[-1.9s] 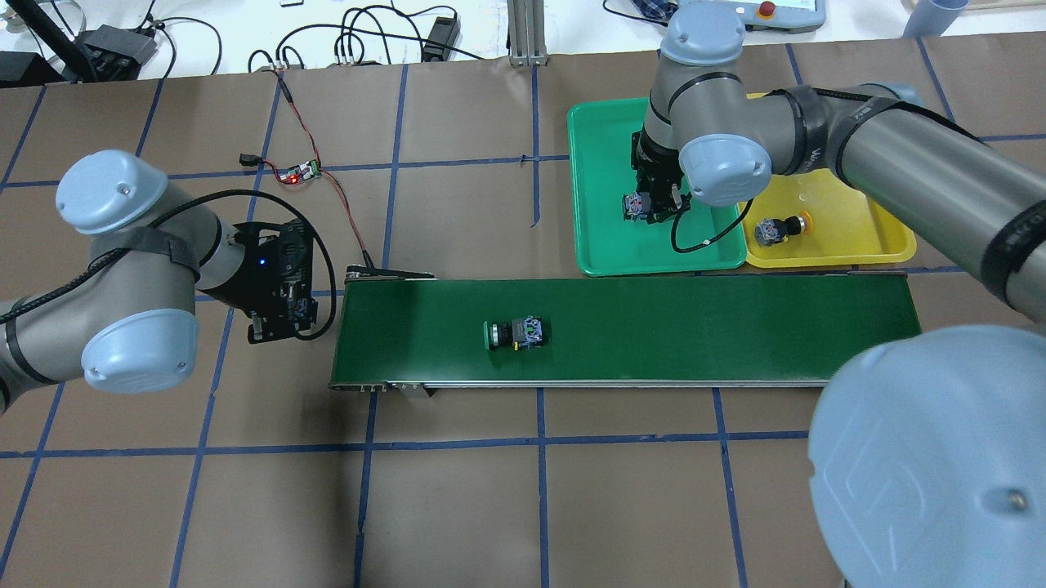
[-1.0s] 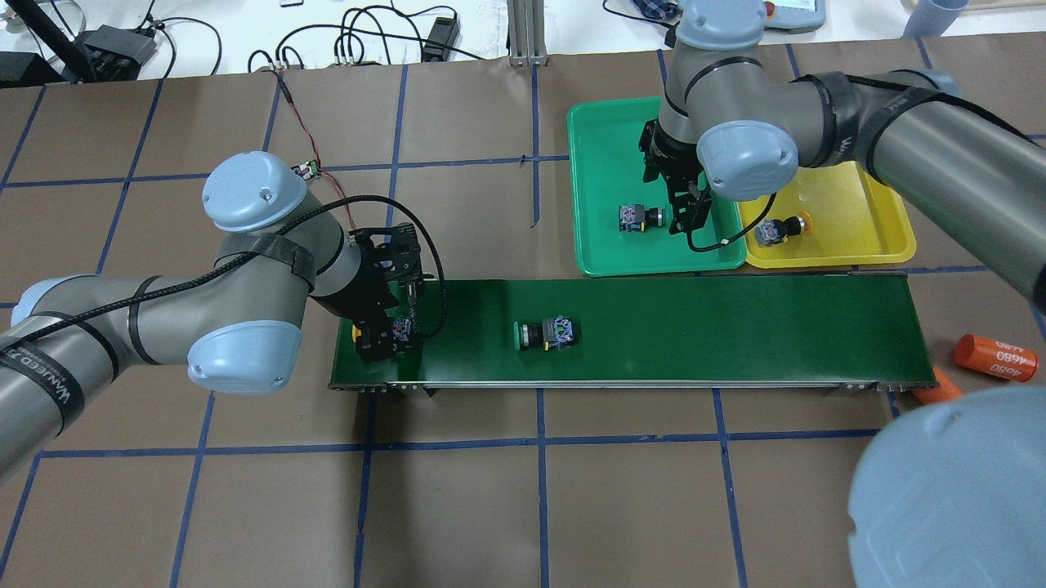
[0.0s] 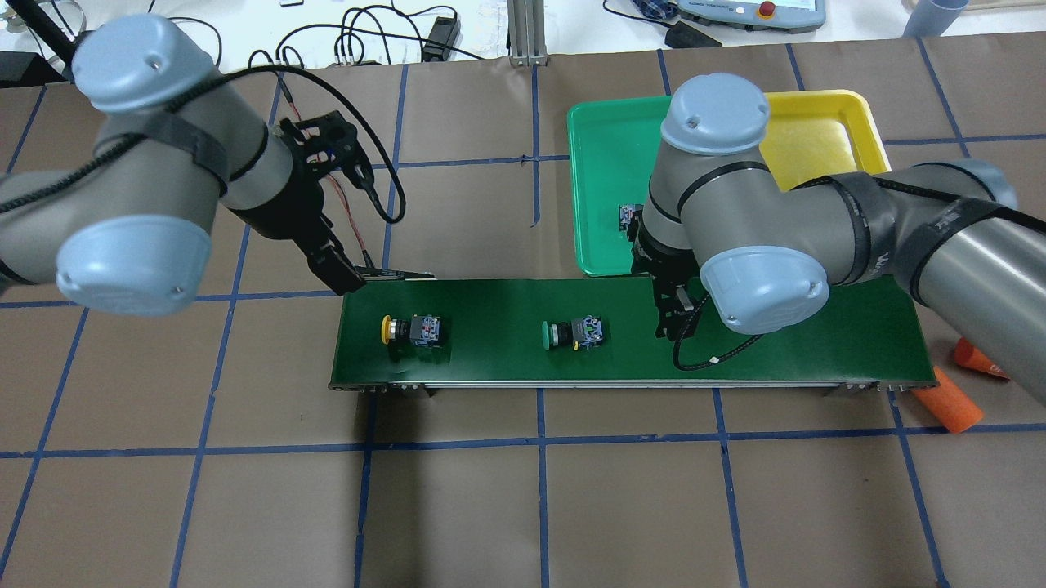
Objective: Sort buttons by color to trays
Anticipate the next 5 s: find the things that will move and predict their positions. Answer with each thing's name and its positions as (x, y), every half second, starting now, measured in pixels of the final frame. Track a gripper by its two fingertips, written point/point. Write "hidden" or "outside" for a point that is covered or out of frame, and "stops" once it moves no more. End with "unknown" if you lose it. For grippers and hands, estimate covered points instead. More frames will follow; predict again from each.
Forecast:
green push button: (572, 333) (585, 333) (601, 333) (617, 332) (626, 304) (663, 251) (672, 239) (670, 242) (670, 242) (670, 242) hidden
yellow push button: (412, 330) (424, 330) (441, 330) (458, 330) (470, 330) (487, 330) (502, 330) (516, 330) (529, 330) (543, 330) (559, 330)
robot's left gripper: (325, 230)/(356, 282) (226, 179)/(283, 205) (219, 182)/(293, 186) (212, 174)/(293, 177) stops
robot's right gripper: (641, 274)/(663, 332) (623, 290)/(642, 347) (618, 299)/(635, 354) (624, 315)/(640, 355) (637, 283)/(646, 307) (674, 229)/(684, 252) (678, 217)/(688, 238) (676, 206)/(693, 244) (671, 190)/(696, 242) (666, 241)/(694, 297) (630, 276)/(652, 334)

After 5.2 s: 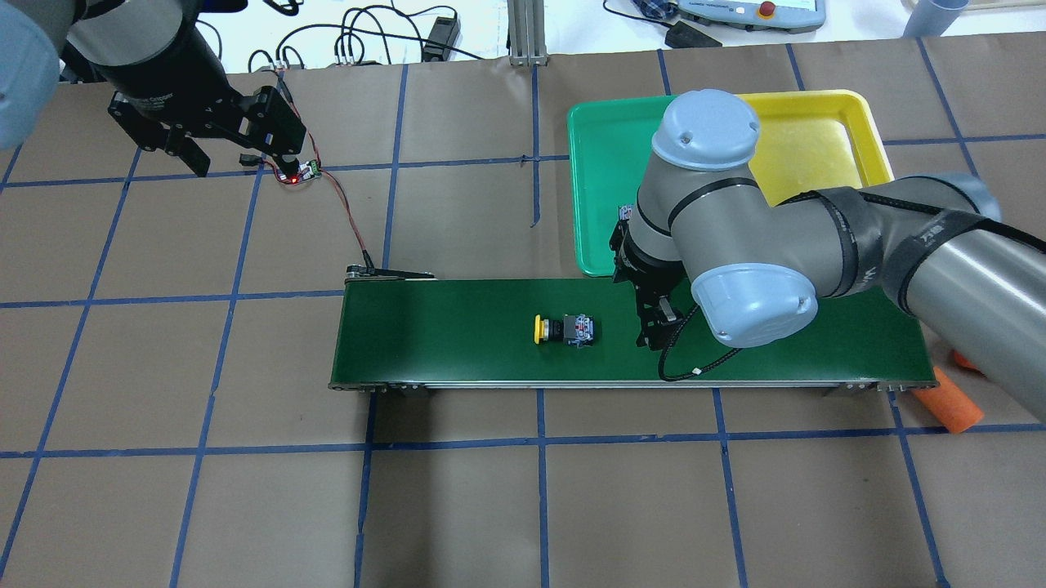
yellow push button: (564, 330) (578, 330) (591, 330) (601, 326) (628, 281) (716, 225) (769, 193) (803, 179) stops
robot's right gripper: (624, 281)/(645, 339) (609, 294)/(628, 350) (607, 304)/(625, 358) (612, 320)/(621, 344) (639, 270)/(649, 294) (735, 210)/(750, 231) (784, 169)/(801, 188) (806, 159)/(828, 176) (806, 138)/(860, 166) (815, 141)/(889, 167) (755, 183)/(843, 199)

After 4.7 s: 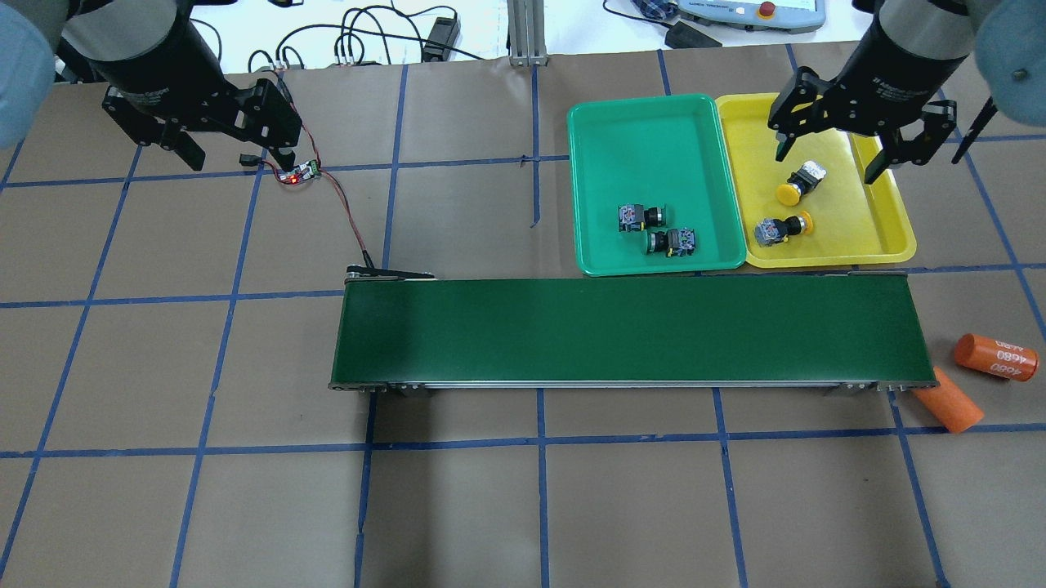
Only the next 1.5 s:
robot's right gripper: (785, 154)/(866, 176) (747, 221)/(839, 229) (751, 283)/(845, 286) (753, 285)/(847, 287)

